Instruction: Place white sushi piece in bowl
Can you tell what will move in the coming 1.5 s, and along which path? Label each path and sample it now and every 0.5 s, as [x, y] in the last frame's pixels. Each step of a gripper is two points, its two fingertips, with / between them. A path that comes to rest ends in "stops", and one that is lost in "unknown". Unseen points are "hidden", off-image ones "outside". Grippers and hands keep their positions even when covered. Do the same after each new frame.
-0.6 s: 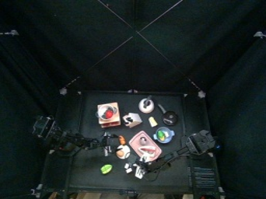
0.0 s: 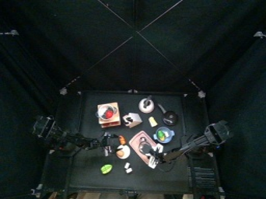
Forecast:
robot's right gripper: [146, 158]/[148, 153] [157, 144]/[160, 140] [163, 139]/[166, 136] [163, 139]/[168, 134]

